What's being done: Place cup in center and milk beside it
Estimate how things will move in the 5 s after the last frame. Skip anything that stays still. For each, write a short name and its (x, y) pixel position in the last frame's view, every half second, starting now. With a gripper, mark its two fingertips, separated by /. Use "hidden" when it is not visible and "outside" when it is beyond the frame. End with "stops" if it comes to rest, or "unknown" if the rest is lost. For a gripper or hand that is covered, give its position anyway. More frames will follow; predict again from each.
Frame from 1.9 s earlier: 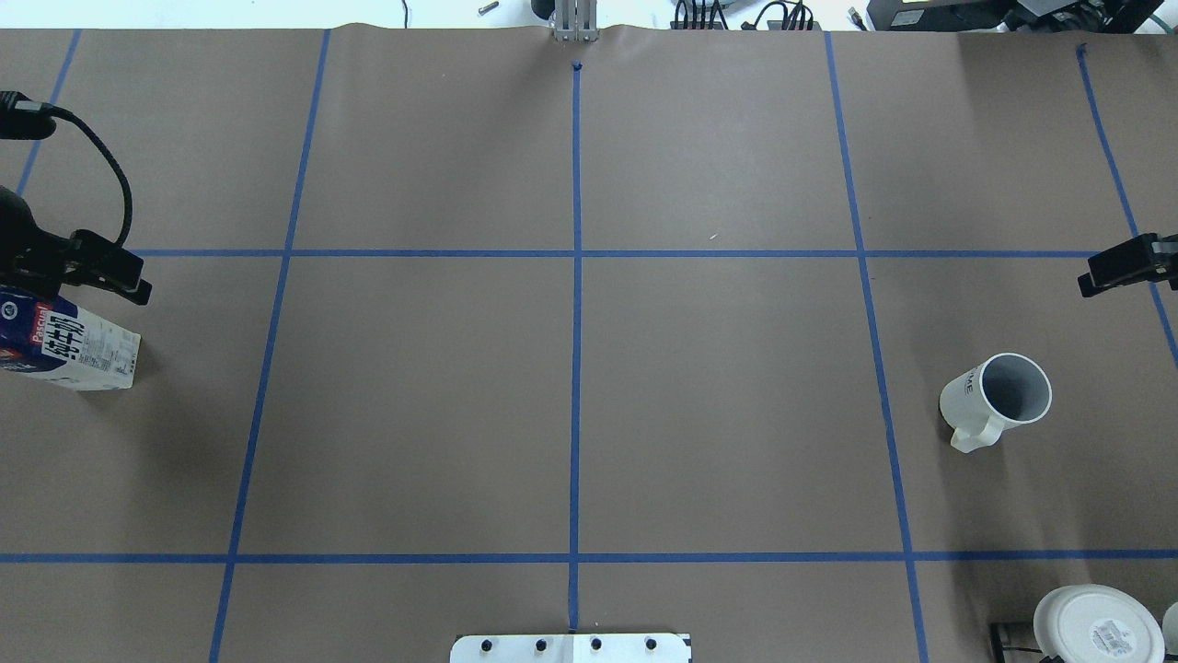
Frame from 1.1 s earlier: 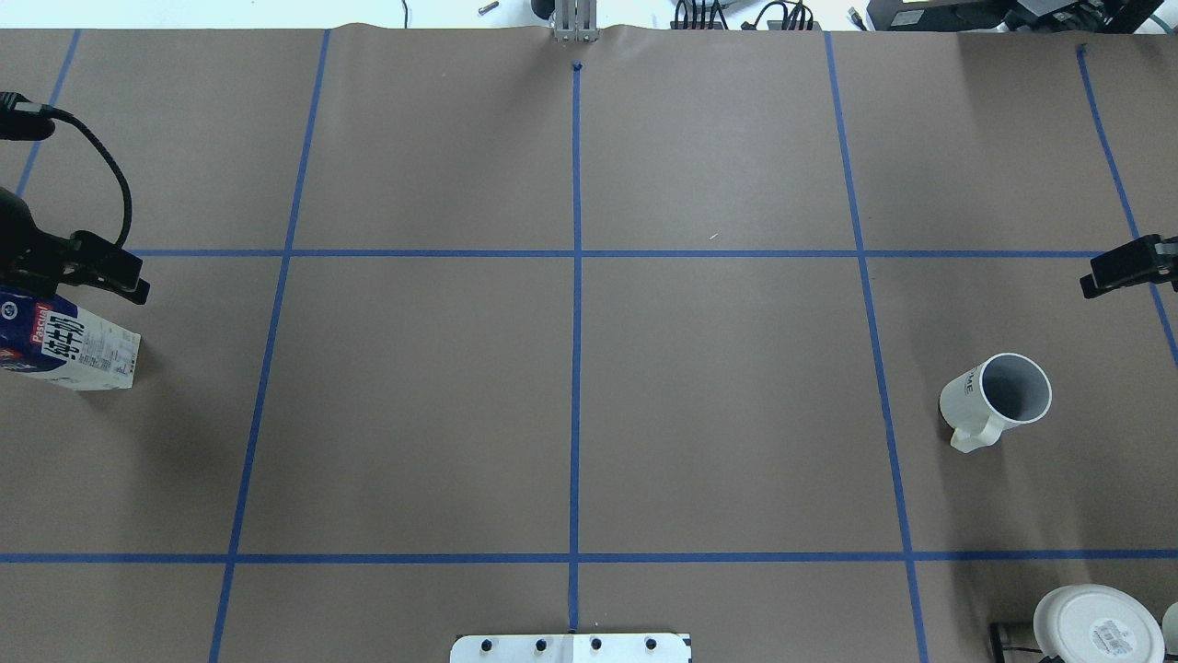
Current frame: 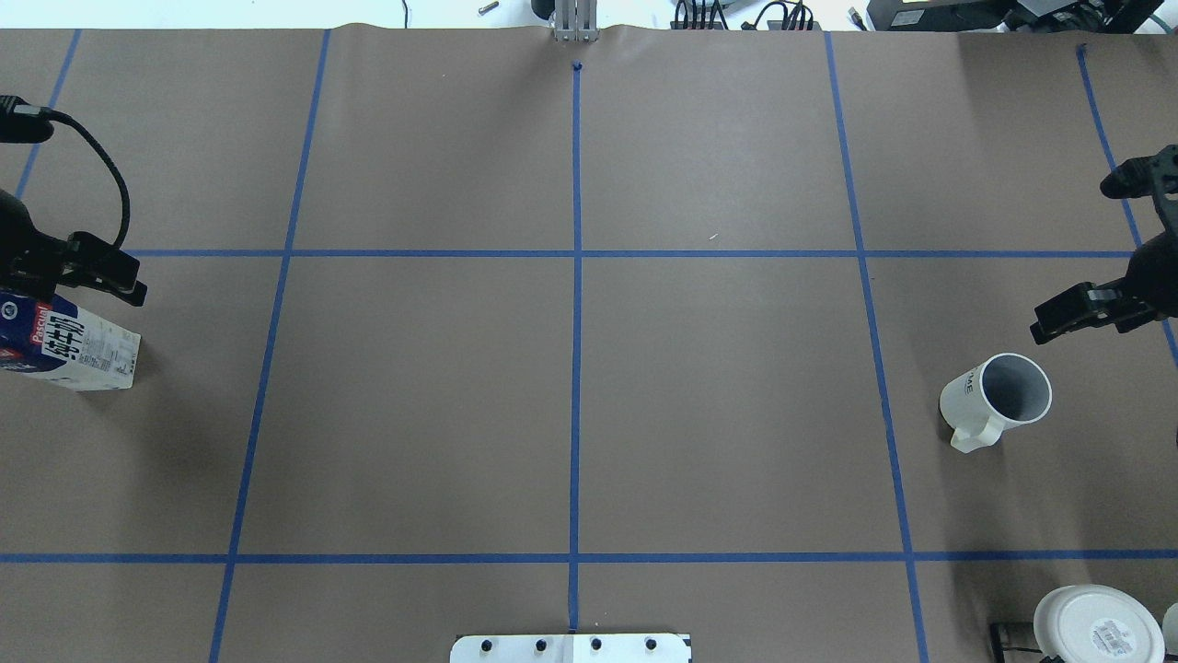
white mug: (994, 400) (994, 400) (994, 400) (968, 386) (866, 331) (757, 276) (609, 231) (567, 212) stops
robot's left gripper: (53, 294)/(139, 297) (51, 292)/(138, 295) (51, 292)/(138, 295) (52, 291)/(139, 294) (53, 289)/(140, 292) (41, 282)/(129, 285) (1, 255)/(93, 254) outside/(83, 250) outside/(13, 269) outside outside/(10, 277)
robot's right gripper: (1039, 334)/(1117, 324) (1016, 362)/(1090, 353) (1007, 385)/(1073, 374) (1021, 388)/(1051, 384) (998, 355)/(1001, 354) (801, 269)/(805, 269) (631, 219)/(634, 219) (602, 204)/(605, 205) (571, 184)/(615, 191) (641, 202)/(710, 214) (672, 216)/(741, 228)

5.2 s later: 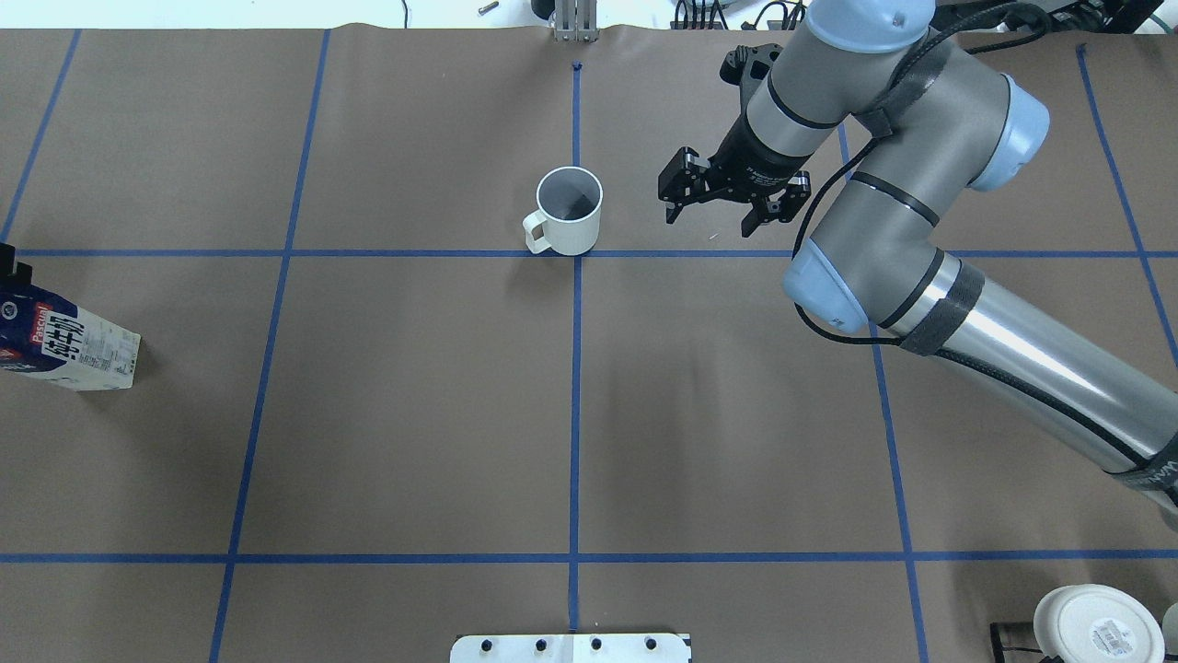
blue and white milk carton: (63, 341) (61, 341) (67, 337) (177, 284) (287, 232) (396, 182) (491, 179) (503, 184) stops
robot's left gripper: outside/(21, 278) outside/(47, 299) outside/(25, 316) (1, 294)/(45, 292) (150, 172)/(198, 169) (362, 146)/(403, 144) (465, 146)/(502, 143) (456, 142)/(518, 139) (334, 153)/(418, 145) (45, 193)/(145, 195) outside
robot's right gripper: (674, 217)/(743, 228) (677, 218)/(746, 230) (677, 219)/(746, 231) (724, 208)/(795, 222) (909, 271)/(988, 273) (993, 313)/(1074, 308) (1003, 316)/(1085, 310) (1006, 316)/(1090, 310) (1008, 314)/(1092, 308) (1080, 291)/(1165, 282) (1130, 261)/outside

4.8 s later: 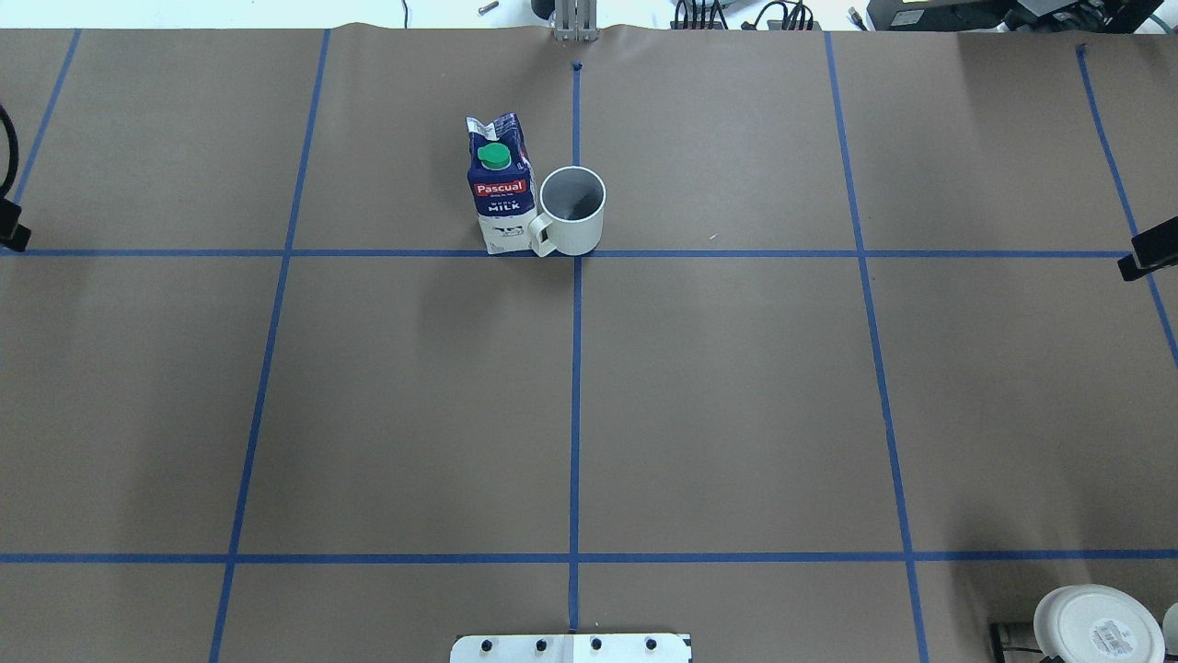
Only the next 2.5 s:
robot's left gripper: outside/(19, 242) outside outside/(2, 269) outside/(24, 262) stops
robot's right gripper: (1127, 270)/outside (1125, 253)/outside (1124, 252)/outside (1119, 252)/outside (1110, 245)/outside (1101, 239)/outside

